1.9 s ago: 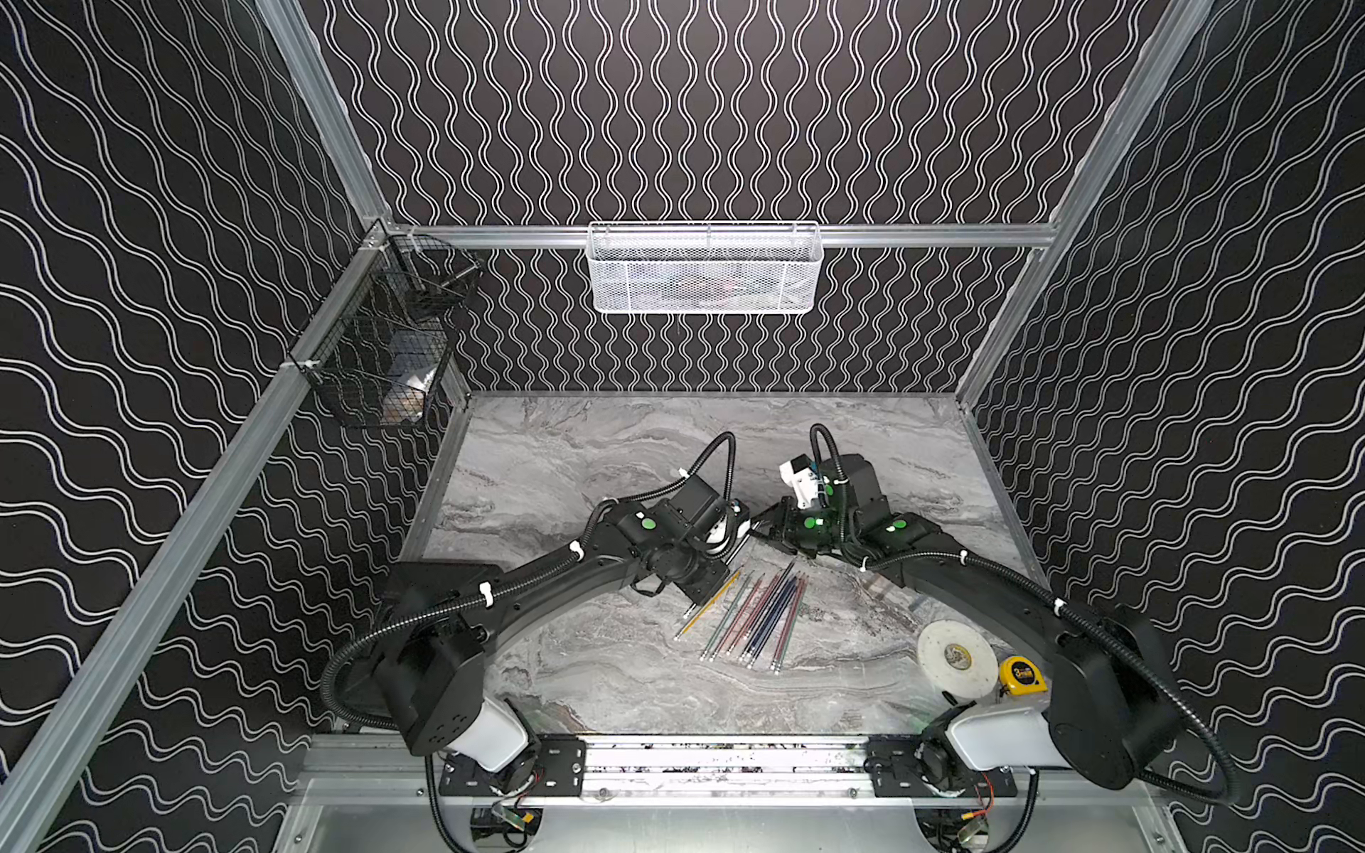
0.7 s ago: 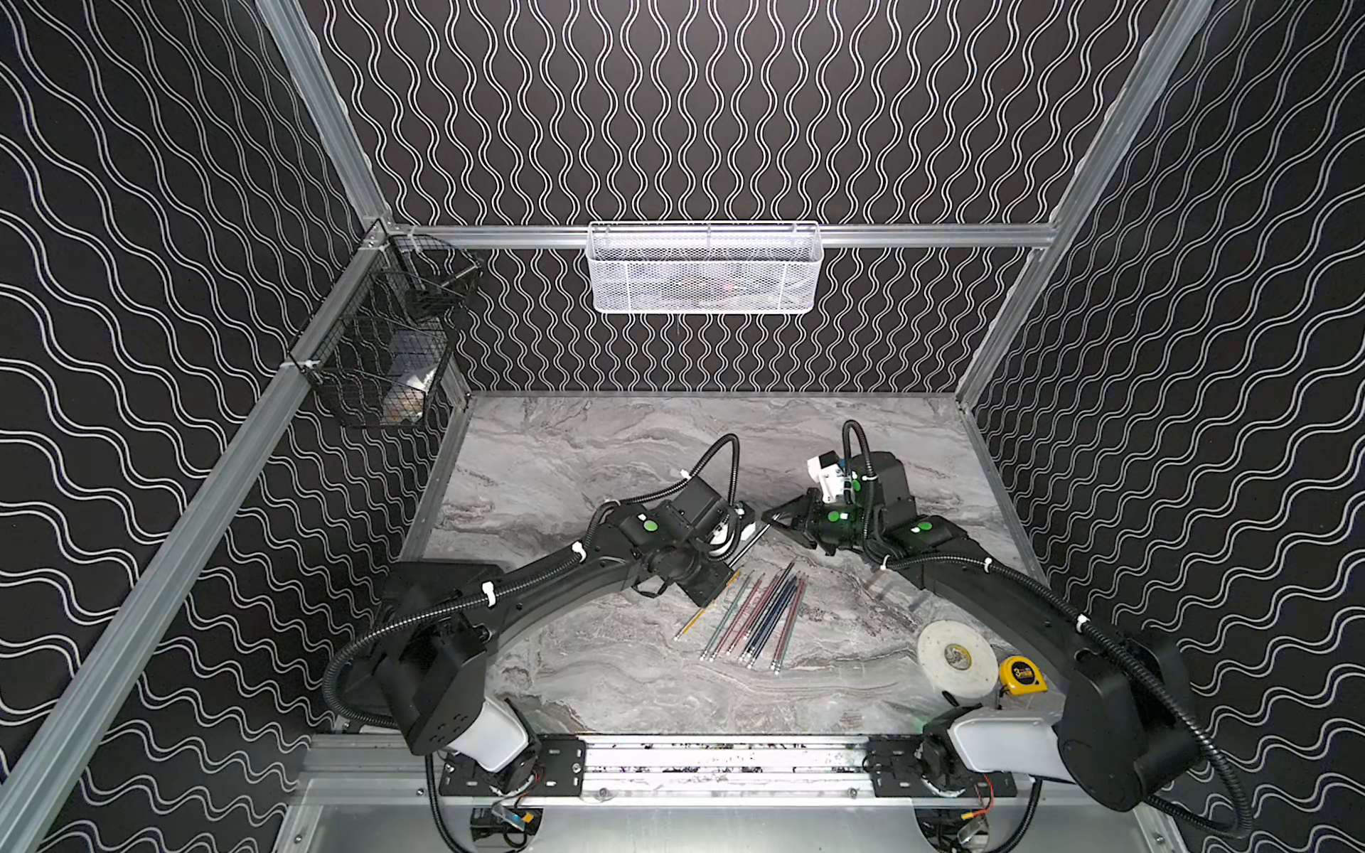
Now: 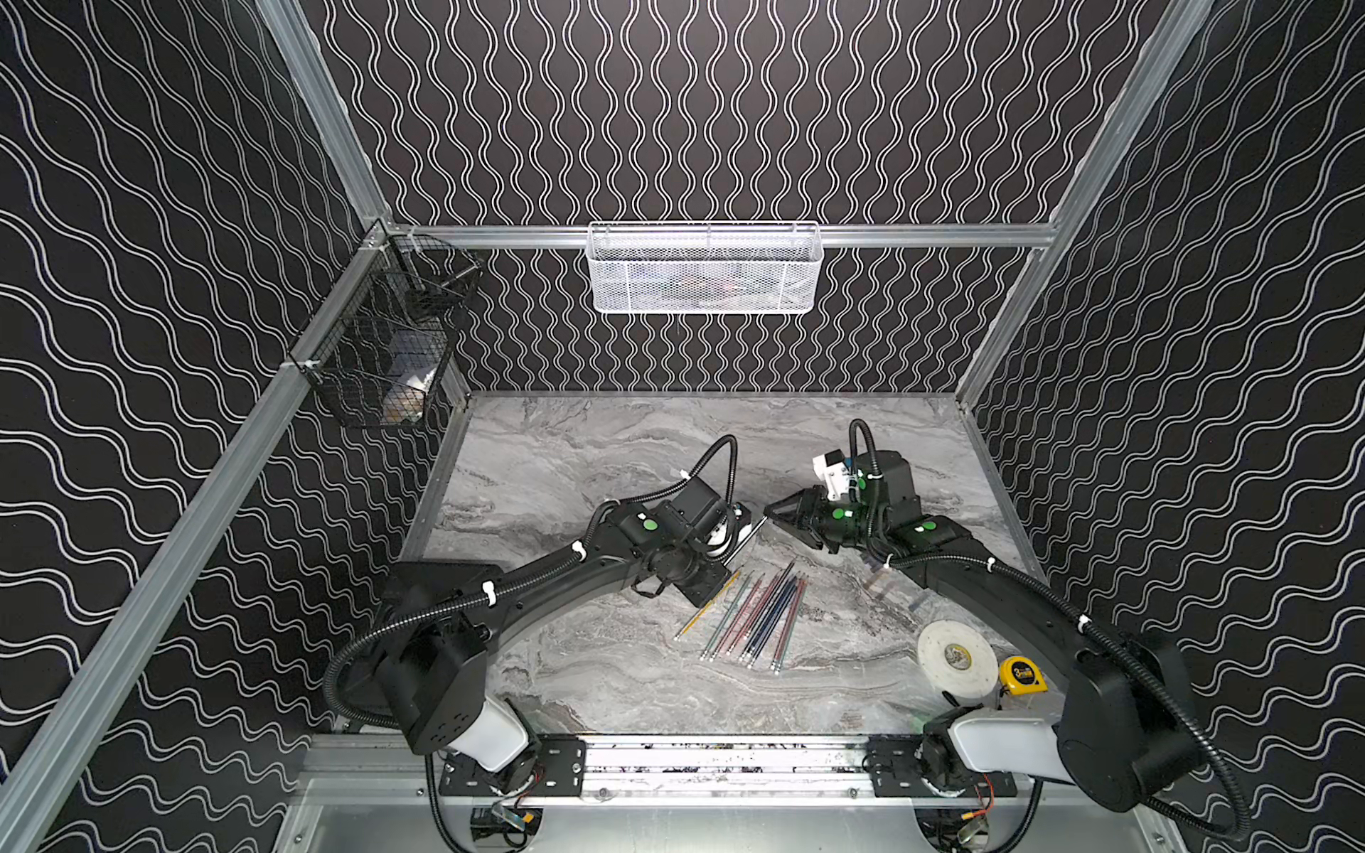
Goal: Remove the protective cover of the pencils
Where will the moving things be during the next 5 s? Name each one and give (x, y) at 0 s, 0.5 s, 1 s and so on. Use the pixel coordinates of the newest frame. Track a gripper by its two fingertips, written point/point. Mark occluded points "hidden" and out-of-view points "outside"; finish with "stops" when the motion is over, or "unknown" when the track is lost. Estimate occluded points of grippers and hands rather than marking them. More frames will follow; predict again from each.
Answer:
dark gray pencil: (732, 554) (735, 554) (738, 554) (739, 561) (742, 563) (744, 563) (746, 563) (755, 562) (748, 564) (724, 572) (704, 589)
clear pencil cover: (764, 520) (767, 522) (770, 522) (771, 529) (774, 531) (776, 531) (778, 530) (790, 528) (813, 525) (845, 533) (894, 579)
robot's left gripper: (714, 582)/(716, 585) (713, 585)/(716, 588) (714, 590)/(716, 592) (717, 595)/(719, 598) (718, 598)/(720, 600) (720, 597)/(722, 600) (720, 599)/(722, 602) (731, 593)/(733, 595) (722, 601)/(725, 604) (692, 593)/(694, 596) (668, 594)/(670, 596)
robot's right gripper: (766, 510)/(774, 519) (781, 522)/(796, 533) (785, 527)/(795, 534) (780, 522)/(788, 528) (779, 522)/(785, 526) (783, 521)/(788, 524) (779, 522)/(783, 526) (799, 516)/(800, 517) (817, 510)/(818, 512) (856, 523)/(857, 525) (894, 589)/(895, 591)

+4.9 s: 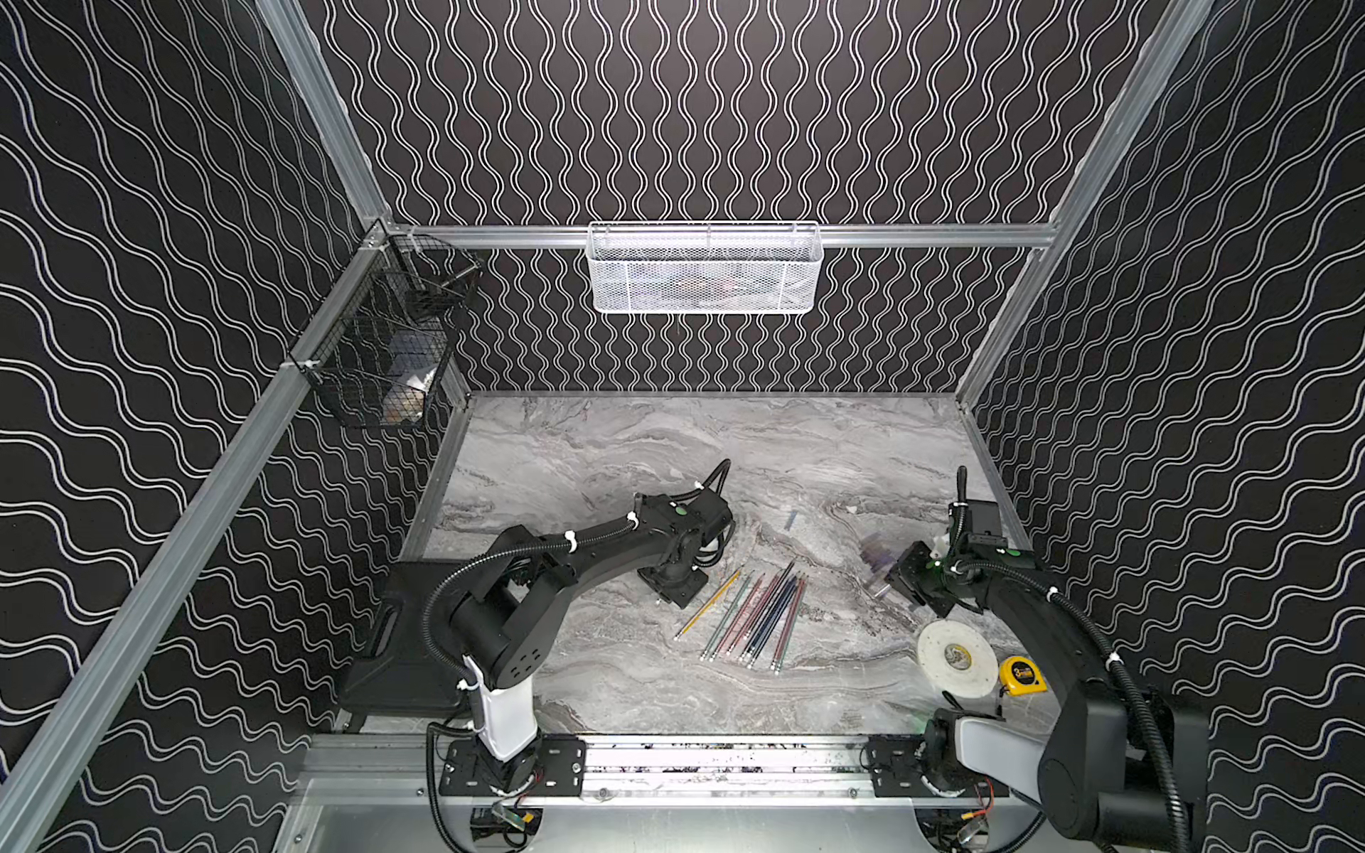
clear pencil cover: (891, 576) (904, 591) (911, 594) (914, 593) (917, 600) (917, 600) (917, 599) (909, 599) (889, 599) (885, 591) (880, 588)
robot's left gripper: (670, 591)/(672, 594) (666, 602)/(668, 604) (673, 600)/(682, 607) (685, 576)/(694, 583) (696, 569)/(705, 576) stops
robot's right gripper: (889, 580)/(890, 582) (903, 604)/(905, 606) (901, 592)/(905, 597) (905, 579)/(915, 591) (920, 592)/(943, 616) (912, 592)/(928, 608) (913, 601)/(923, 611) (906, 603)/(909, 606) (882, 600)/(885, 603) (880, 591)/(883, 594) (879, 583)/(885, 589)

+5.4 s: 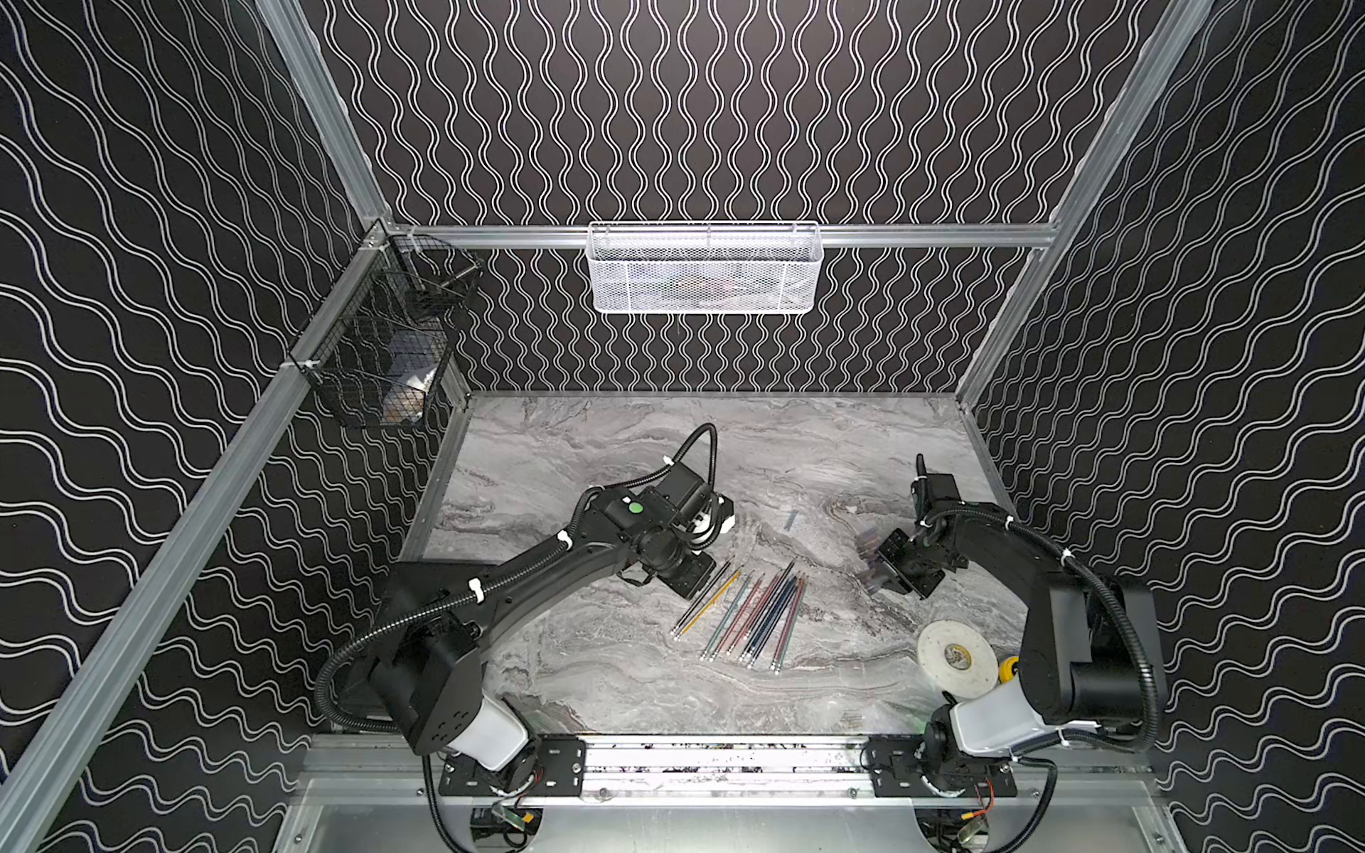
bluish translucent pencil cover: (789, 518) (789, 518) hidden hidden hidden hidden hidden hidden (864, 540) stops
robot's left gripper: (699, 580)/(705, 585) (738, 558)/(749, 565) (799, 528)/(814, 534) (783, 521)/(797, 528) (786, 517)/(797, 522) (802, 522)/(806, 524) (833, 536)/(837, 538) (847, 528)/(853, 532) (851, 523)/(860, 529) (851, 520)/(862, 527) (799, 507)/(814, 517)

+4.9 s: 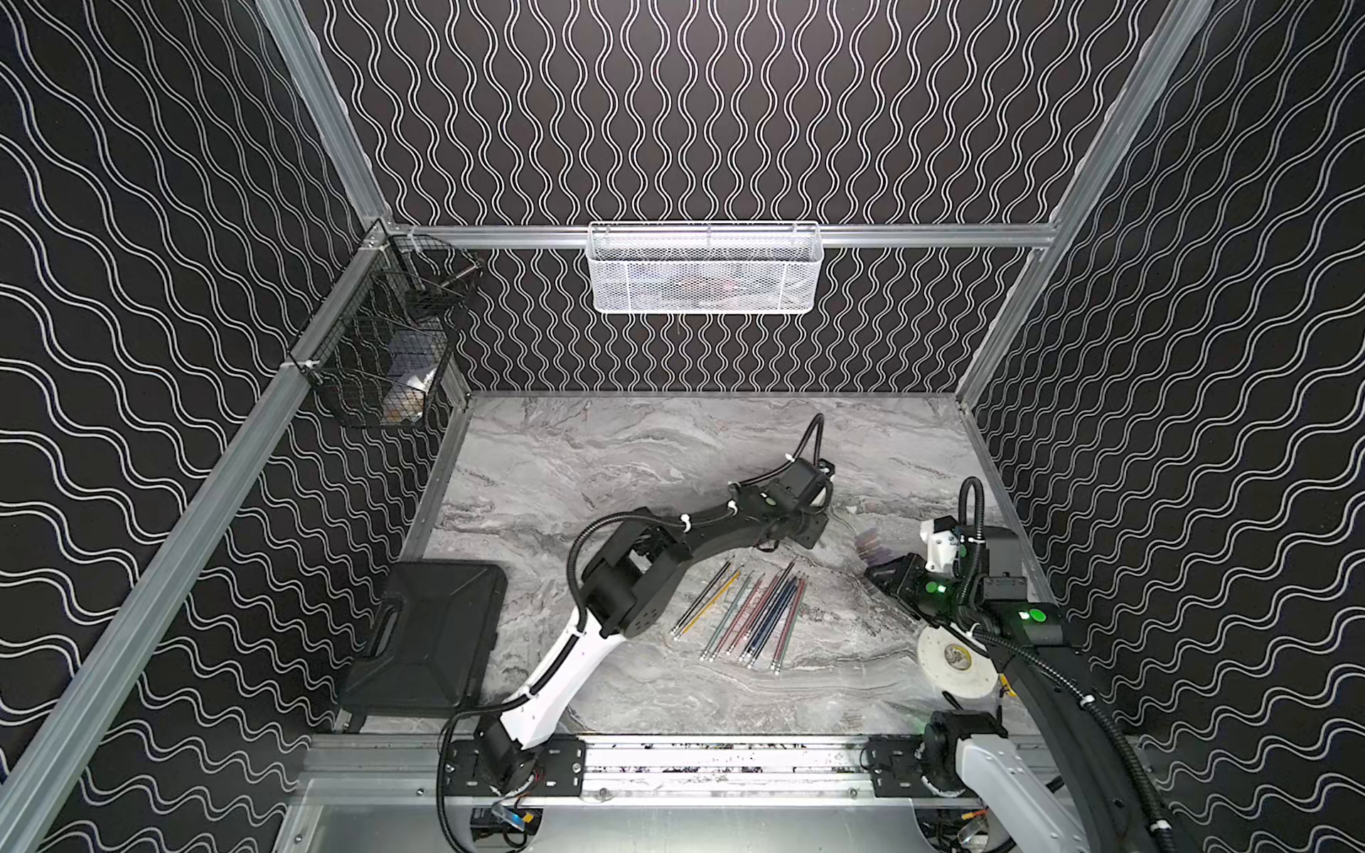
robot's left gripper: (804, 516)/(819, 525) (793, 484)/(793, 484) (754, 523)/(755, 523) (741, 535)/(741, 535) (736, 545)/(736, 545) (743, 553)/(743, 553) (754, 543)/(754, 543) (758, 542)/(758, 542) (763, 559)/(763, 559) (786, 560)/(786, 560) (775, 544)/(775, 544)
robot's right gripper: (867, 572)/(875, 579) (874, 569)/(883, 576) (872, 572)/(881, 579) (872, 573)/(881, 581) (872, 573)/(880, 580) (872, 573)/(880, 580) (871, 573)/(880, 580) (871, 572)/(879, 580) (838, 578)/(846, 586) (835, 546)/(844, 554) (822, 566)/(835, 576)

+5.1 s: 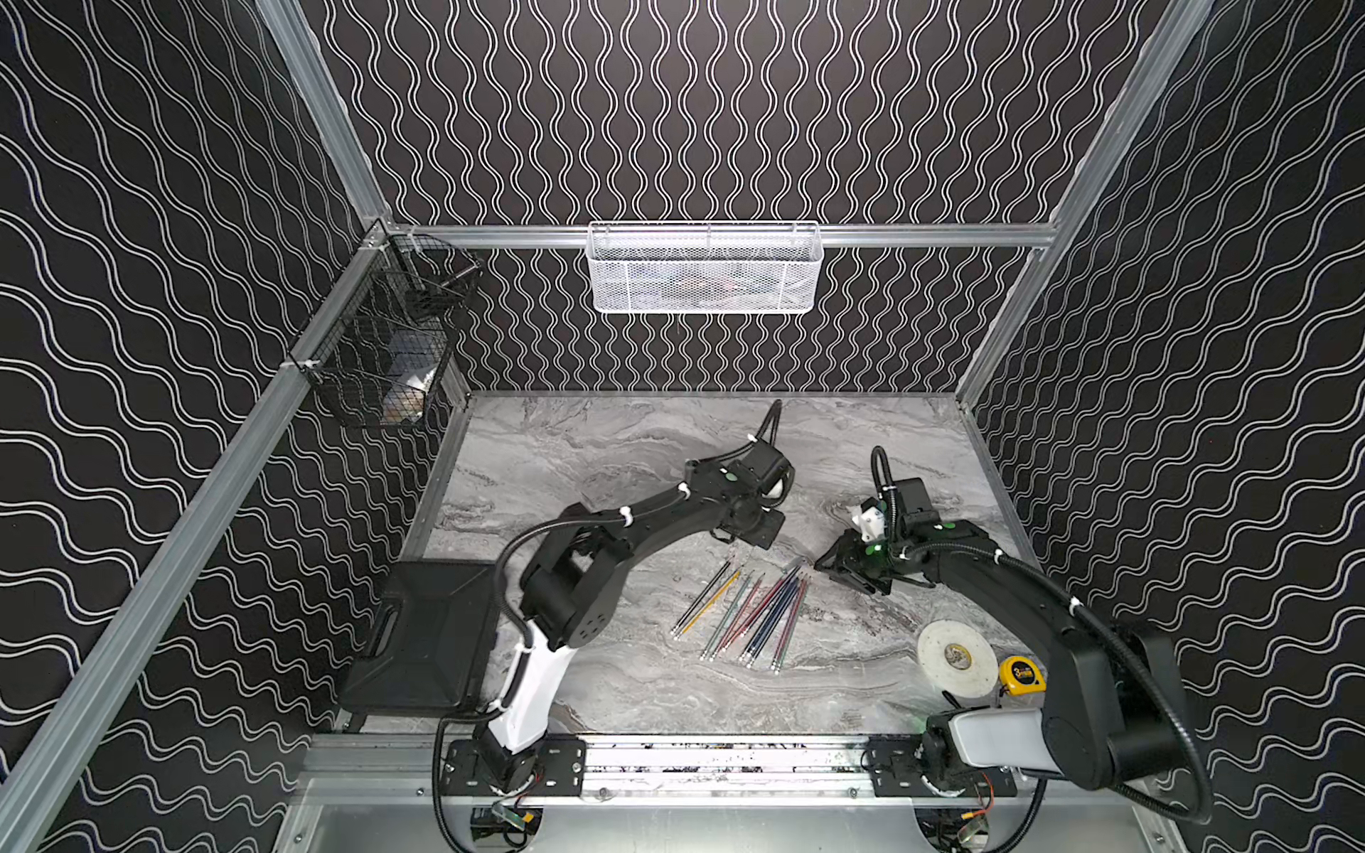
robot's left gripper: (764, 533)/(764, 533) (743, 501)/(743, 501) (725, 505)/(725, 506) (726, 506)/(726, 506) (724, 505)/(724, 505) (724, 506)/(725, 506) (725, 506)/(725, 506) (725, 506)/(725, 506) (725, 507)/(725, 507) (693, 491)/(732, 511) (608, 462)/(666, 478)
robot's right gripper: (816, 566)/(829, 575) (793, 549)/(804, 557) (786, 559)/(795, 566) (784, 562)/(793, 568) (789, 557)/(791, 559) (824, 532)/(826, 534) (851, 523)/(853, 526) (859, 528)/(864, 534) (860, 517)/(866, 524) (892, 493)/(907, 506) (920, 503)/(974, 526)

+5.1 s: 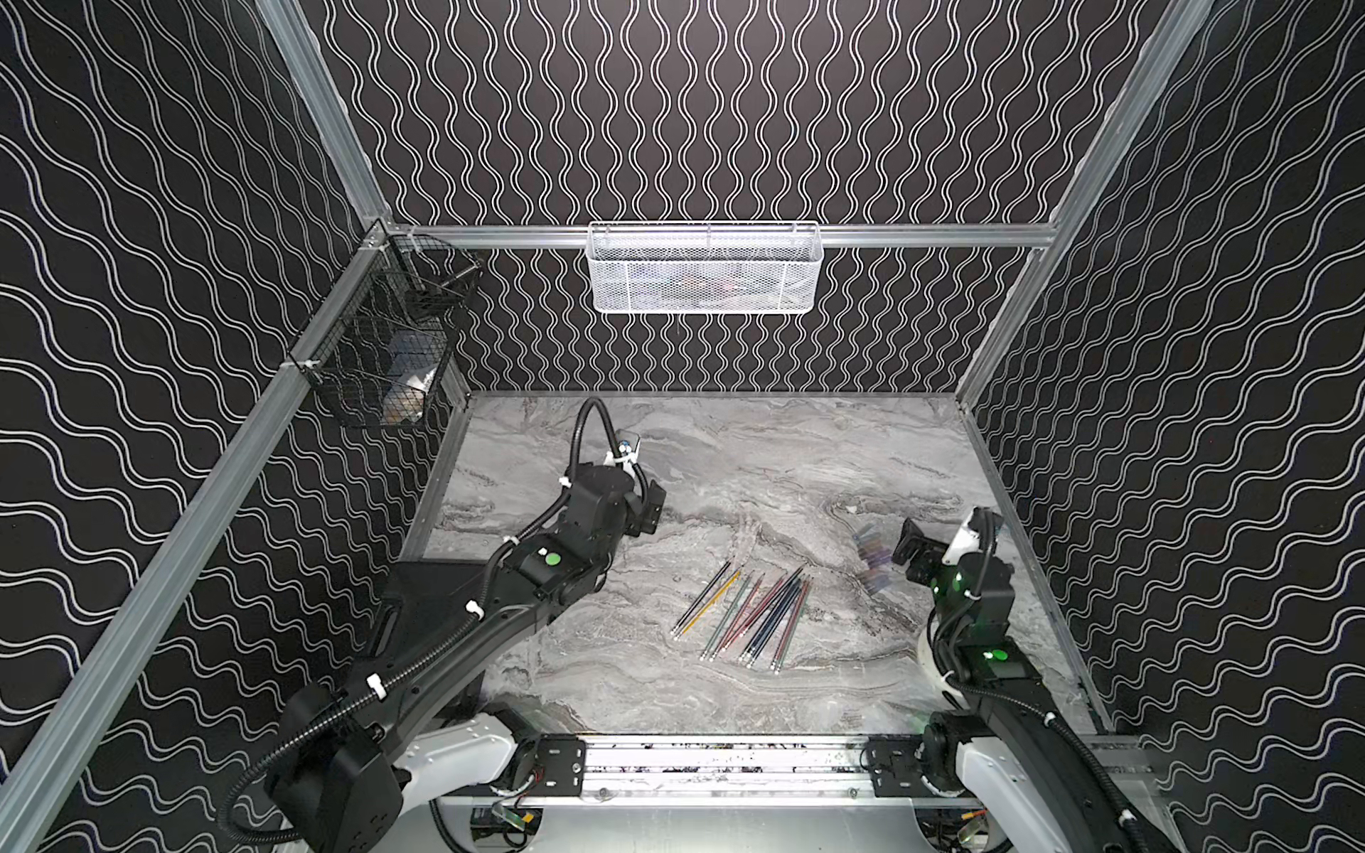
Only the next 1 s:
robot's left gripper: (594, 466)/(651, 483) (562, 476)/(616, 490) (548, 501)/(599, 510)
robot's right gripper: (910, 522)/(965, 540) (875, 536)/(925, 545) (889, 501)/(938, 516)

